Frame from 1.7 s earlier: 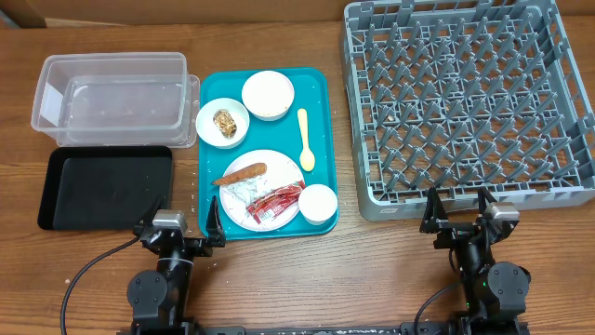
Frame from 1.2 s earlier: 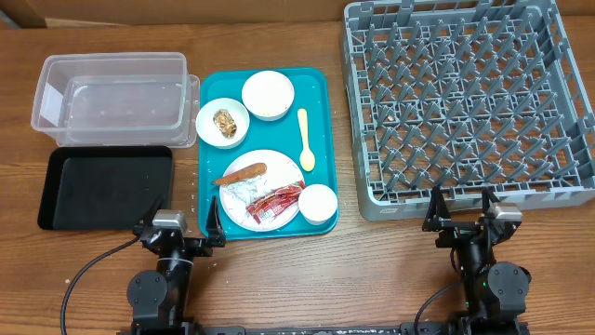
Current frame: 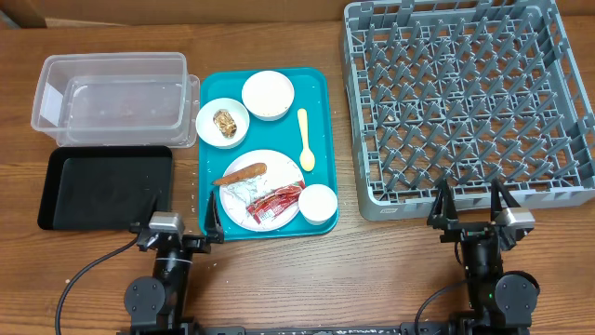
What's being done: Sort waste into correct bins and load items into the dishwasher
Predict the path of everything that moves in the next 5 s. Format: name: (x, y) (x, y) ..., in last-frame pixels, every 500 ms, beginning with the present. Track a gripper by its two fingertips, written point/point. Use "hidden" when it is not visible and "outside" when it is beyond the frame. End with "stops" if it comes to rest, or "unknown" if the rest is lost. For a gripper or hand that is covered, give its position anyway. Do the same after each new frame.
pink bowl: (268, 95) (268, 95) (268, 95) (268, 95) hidden hidden hidden (220, 91) (137, 127) (118, 163) (135, 173)
white rice: (268, 94) (268, 94) (268, 94) (268, 94) hidden hidden hidden (217, 93) (152, 109) hidden hidden
robot's left gripper: (161, 189)/(212, 192) (156, 162)/(213, 174) (194, 89)/(244, 105) (263, 82)/(299, 101) (282, 110)/(301, 124) (287, 113)/(287, 113) (285, 103)/(285, 103) (246, 88)/(246, 88) (157, 123)/(157, 123) (121, 149)/(121, 149) (135, 159)/(135, 159)
robot's right gripper: (443, 180)/(494, 178) (439, 183)/(493, 173) (441, 157)/(497, 151) (412, 141)/(458, 136) (405, 145)/(448, 142) (405, 145)/(447, 142) (405, 145)/(447, 142) (405, 144)/(448, 142) (403, 145)/(446, 142) (402, 150)/(444, 148) (402, 154)/(444, 153)

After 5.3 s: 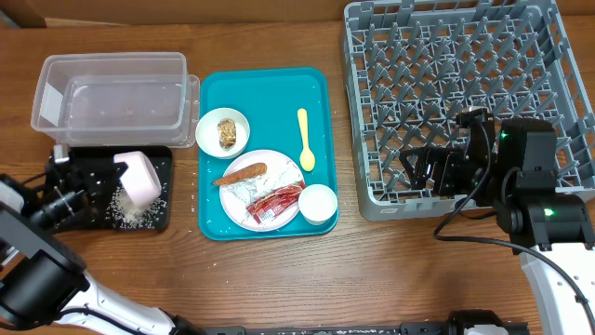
pink bowl: (139, 179) (125, 179) (124, 160) (136, 112) (172, 63) hidden (281, 102) stops
robot's left gripper: (127, 165)/(127, 165) (108, 165)/(108, 165) (102, 165)/(102, 165) (110, 132)/(110, 132) (255, 48)/(255, 48) (297, 89)/(297, 89) (291, 103)/(300, 107) (251, 70)/(271, 70) (181, 51)/(204, 45) stops
robot's right gripper: (402, 156)/(443, 155) (402, 156)/(443, 154) (402, 156)/(443, 154) (402, 154)/(443, 152) (402, 151)/(444, 149) (402, 152)/(444, 150) (402, 150)/(444, 148) (372, 96)/(408, 97) (298, 81)/(328, 86) (301, 105)/(313, 107) (308, 107)/(308, 107)

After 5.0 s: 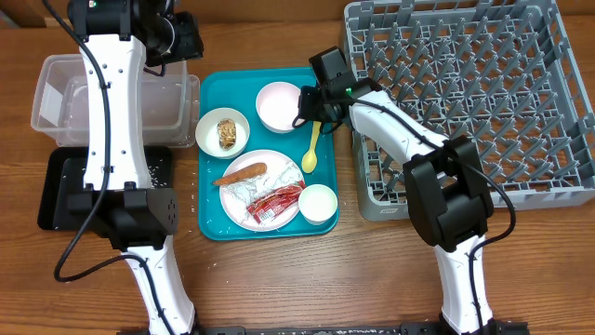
pink bowl: (280, 106) (320, 33) (425, 19) (414, 36) (409, 42) (410, 44) (405, 46) (393, 54) (383, 65) (376, 71) (375, 71)
robot's left gripper: (178, 52)/(203, 47) (175, 53)/(203, 47) (175, 52)/(202, 46) (172, 47)/(203, 40) (171, 47)/(204, 40) (171, 46)/(204, 39) (170, 46)/(204, 39) (170, 46)/(204, 39) (169, 46)/(204, 39) (174, 74)/(202, 71) (224, 117)/(245, 118)
robot's right gripper: (308, 107)/(308, 107) (375, 28)/(376, 28) (435, 29)/(435, 29) (425, 43)/(425, 43) (416, 47)/(416, 47) (419, 45)/(419, 45) (418, 47)/(419, 47) (392, 55)/(397, 53) (361, 60)/(387, 52) (352, 44)/(400, 39) (404, 74)/(459, 81)

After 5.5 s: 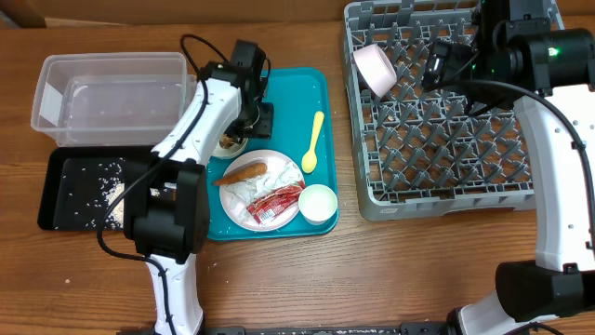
white bowl: (222, 133) (222, 133) (214, 129) (196, 130) (152, 161) (135, 168) (129, 157) (129, 131) hidden hidden (262, 105)
brown food scrap: (227, 133) (227, 133) (214, 128) (201, 123) hidden hidden (141, 182) stops
robot's left gripper: (248, 132)/(266, 133) (251, 136)/(252, 136) (246, 121)/(246, 121) (220, 126)/(220, 126) (149, 161)/(149, 161) (127, 159)/(127, 159) (113, 157)/(113, 157) (142, 99)/(142, 99) (288, 86)/(288, 87) (283, 115)/(284, 116) (238, 90)/(267, 91)
robot's right gripper: (427, 75)/(480, 88) (427, 76)/(478, 88) (427, 78)/(478, 90) (428, 81)/(478, 93) (428, 82)/(478, 95) (428, 85)/(478, 97) (430, 87)/(480, 99) (430, 85)/(481, 97) (430, 85)/(481, 97) (430, 81)/(480, 93) (373, 51)/(418, 59)

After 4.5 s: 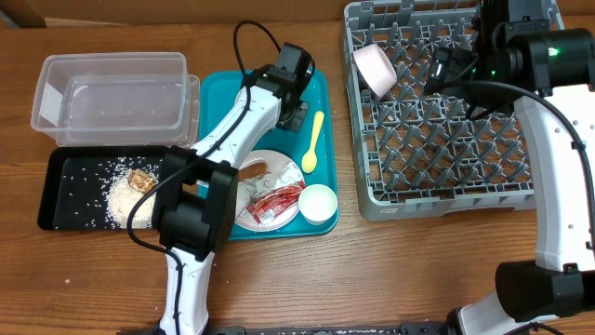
white bowl: hidden (262, 105) (262, 105) (262, 105) (279, 101) (361, 82) (443, 81) (430, 105) (428, 106) (425, 108) (422, 109)
robot's left gripper: (283, 115)/(284, 116) (238, 90)/(267, 91) (163, 76)/(190, 64) (168, 75)/(194, 65) (168, 76)/(197, 65) (169, 77)/(200, 65) (169, 75)/(200, 63) (166, 74)/(203, 60) (165, 75)/(204, 60) (164, 71)/(204, 56) (162, 59)/(203, 43)
robot's right gripper: (430, 81)/(480, 93) (373, 51)/(418, 59) (278, 91)/(310, 93) (284, 110)/(297, 113) (296, 117)/(296, 117) (422, 65)/(422, 65) (477, 93)/(477, 93) (446, 116)/(446, 116) (439, 115)/(439, 115) (438, 98)/(438, 98) (434, 107)/(434, 107)

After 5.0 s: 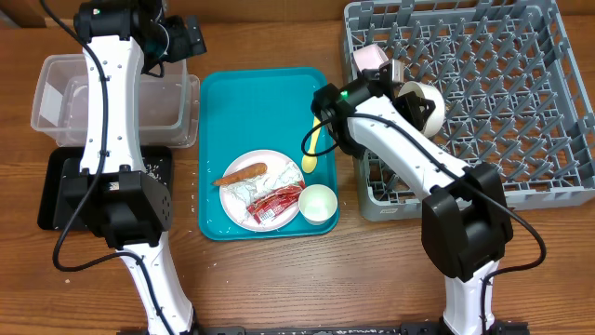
white bowl: (422, 109) (409, 113) (394, 125) (385, 143) stops
white cup: (318, 204) (318, 204) (318, 204) (318, 204) (318, 204) (318, 204) (318, 204) (318, 203) (320, 193) (310, 156) (247, 81)
robot's left gripper: (162, 59)/(203, 43) (158, 37)/(201, 22) (158, 36)/(201, 20) (163, 40)/(205, 25) (155, 65)/(204, 57) (216, 111)/(262, 119) (288, 156)/(317, 171) (290, 181)/(313, 197) (305, 184)/(305, 184) (300, 142)/(300, 142) (224, 81)/(225, 81)
robot's right gripper: (434, 107)/(434, 107) (418, 109)/(418, 109) (389, 132)/(398, 128) (350, 118)/(389, 108) (369, 72)/(429, 78) (380, 96)/(440, 102) (423, 82)/(484, 94) (426, 83)/(487, 95) (426, 82)/(487, 94) (399, 76)/(457, 83) (317, 57)/(348, 47)

